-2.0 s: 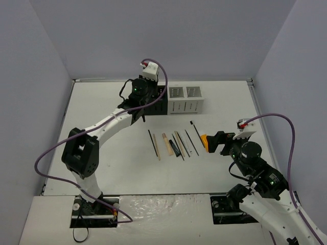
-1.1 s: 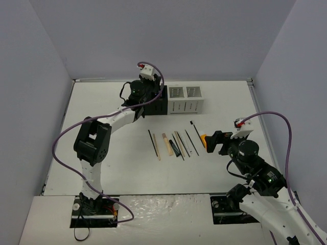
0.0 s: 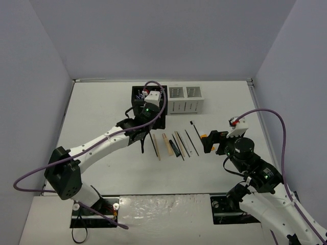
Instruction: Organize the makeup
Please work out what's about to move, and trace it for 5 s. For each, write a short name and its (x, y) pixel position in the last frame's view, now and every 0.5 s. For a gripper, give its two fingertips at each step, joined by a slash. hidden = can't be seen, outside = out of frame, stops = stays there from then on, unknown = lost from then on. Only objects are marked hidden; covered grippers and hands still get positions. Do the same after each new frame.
tan makeup pencil: (157, 147) (157, 147) (157, 147) (158, 146) (158, 131) (159, 96) (163, 81) (159, 83) (161, 94) stops
robot's left gripper: (150, 118)/(162, 119) (153, 138)/(159, 138) (155, 144)/(158, 143) (156, 143)/(159, 143) (158, 138)/(159, 138) (156, 87)/(158, 88) (164, 76)/(164, 76) (159, 79)/(160, 79) (158, 87)/(160, 88) (129, 73)/(146, 78) (99, 119)/(120, 121)
robot's right gripper: (202, 138)/(222, 135) (201, 139)/(220, 136) (201, 139)/(220, 136) (200, 139)/(220, 136) (200, 139)/(220, 136) (200, 139)/(220, 136) (200, 140)/(219, 137) (198, 141)/(217, 137) (192, 144)/(211, 140) (186, 147)/(200, 143) (186, 144)/(189, 143)

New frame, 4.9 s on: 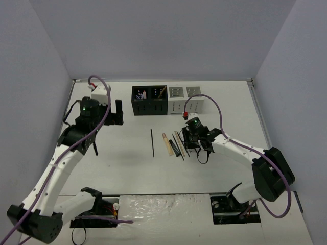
white pencil with silver end: (187, 142) (187, 142) (187, 142) (187, 142) (174, 125) (169, 125) (167, 122) (164, 119) (164, 106) (164, 94) (162, 91)
robot's left gripper: (101, 110)/(122, 112) (94, 134)/(114, 135) (95, 135)/(116, 136) (104, 137)/(124, 138) (137, 123)/(154, 124) (159, 114)/(171, 114) (168, 116)/(170, 116) (165, 113)/(167, 113) (157, 84)/(158, 84) (163, 78)/(164, 79) (163, 82)/(167, 85)
robot's right gripper: (186, 144)/(190, 143) (187, 142)/(189, 142) (187, 143)/(189, 143) (187, 142)/(188, 142) (173, 122)/(174, 122) (169, 124)/(170, 123) (169, 124)/(169, 123) (166, 128)/(175, 122) (175, 133)/(190, 126) (178, 136)/(192, 130) (179, 137)/(193, 132)

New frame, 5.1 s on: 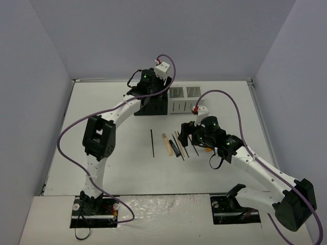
long white makeup pencil: (184, 142) (184, 142) (184, 142) (185, 142) (185, 142) (181, 134) (174, 124) (172, 124) (169, 118) (163, 94) (161, 86)
robot's left gripper: (160, 82)/(169, 87) (130, 74)/(150, 78) (107, 124)/(127, 127) (96, 131)/(118, 133) (98, 132)/(119, 134) (115, 131)/(133, 131) (149, 111)/(165, 111) (163, 112)/(172, 111) (171, 112)/(172, 111) (166, 88)/(167, 89) (163, 74)/(164, 75)
robot's right gripper: (179, 137)/(194, 133) (185, 144)/(192, 142) (187, 148)/(190, 147) (187, 148)/(189, 147) (185, 146)/(187, 146) (184, 140)/(185, 140) (173, 128)/(174, 127) (171, 125)/(172, 125) (171, 126)/(172, 126) (174, 129)/(187, 123) (180, 134)/(196, 128)

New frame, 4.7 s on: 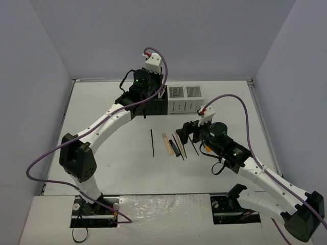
long white makeup pencil: (161, 82) (161, 88) (160, 92) stops
beige makeup pencil: (180, 144) (180, 144) (180, 144) (180, 144) (180, 144) (181, 144) (179, 139) (172, 128) (169, 125) (169, 124) (163, 108)
robot's left gripper: (162, 75)/(163, 76) (164, 78)/(165, 78) (146, 75)/(163, 82) (109, 105)/(130, 107) (91, 136)/(113, 137) (93, 137)/(114, 138) (103, 135)/(124, 136) (136, 125)/(153, 125) (160, 113)/(174, 113) (171, 115)/(173, 115) (167, 100)/(168, 101)
robot's right gripper: (177, 130)/(192, 123) (180, 135)/(196, 128) (180, 139)/(191, 134) (181, 147)/(185, 146) (180, 145)/(182, 145) (180, 145)/(182, 145) (181, 144)/(182, 144) (174, 128)/(175, 127) (169, 128)/(170, 127) (169, 127)/(170, 127) (169, 132)/(185, 125)

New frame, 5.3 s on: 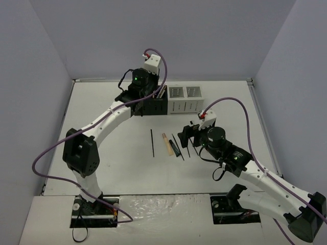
beige makeup pencil: (157, 82) (162, 85) (162, 93) stops
thin black makeup brush: (186, 143) (186, 143) (186, 143) (186, 143) (186, 143) (186, 143) (184, 140) (182, 134) (183, 91) (180, 77) (179, 82)
robot's left gripper: (159, 77)/(160, 78) (163, 79)/(164, 79) (151, 77)/(165, 83) (105, 98)/(127, 100) (98, 137)/(119, 138) (94, 140)/(115, 141) stops
robot's right gripper: (178, 134)/(196, 127) (180, 137)/(198, 131) (180, 139)/(196, 134) (184, 143)/(194, 141) (188, 142)/(196, 141) (184, 141)/(189, 140) (182, 140)/(184, 140) (181, 135)/(182, 134) (186, 84)/(187, 84) (180, 72)/(181, 72) (180, 79)/(181, 79)

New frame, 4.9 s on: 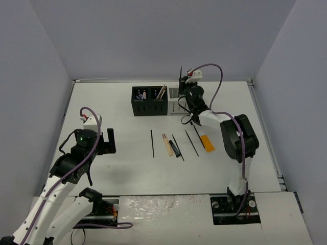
thin black makeup brush: (180, 81) (177, 87) (174, 93) stops
thin black makeup brush: (192, 142) (192, 142) (192, 142) (192, 142) (192, 142) (192, 142) (191, 143) (188, 143) (183, 133) (178, 83) (176, 82)
robot's right gripper: (180, 78)/(181, 78) (178, 82)/(180, 82) (178, 88)/(182, 87) (184, 97)/(194, 94) (188, 135)/(200, 132) (187, 146)/(194, 144) (187, 144)/(193, 142) (186, 139)/(188, 139) (183, 135)/(183, 135) (176, 81)/(177, 80) (173, 74)/(174, 73)

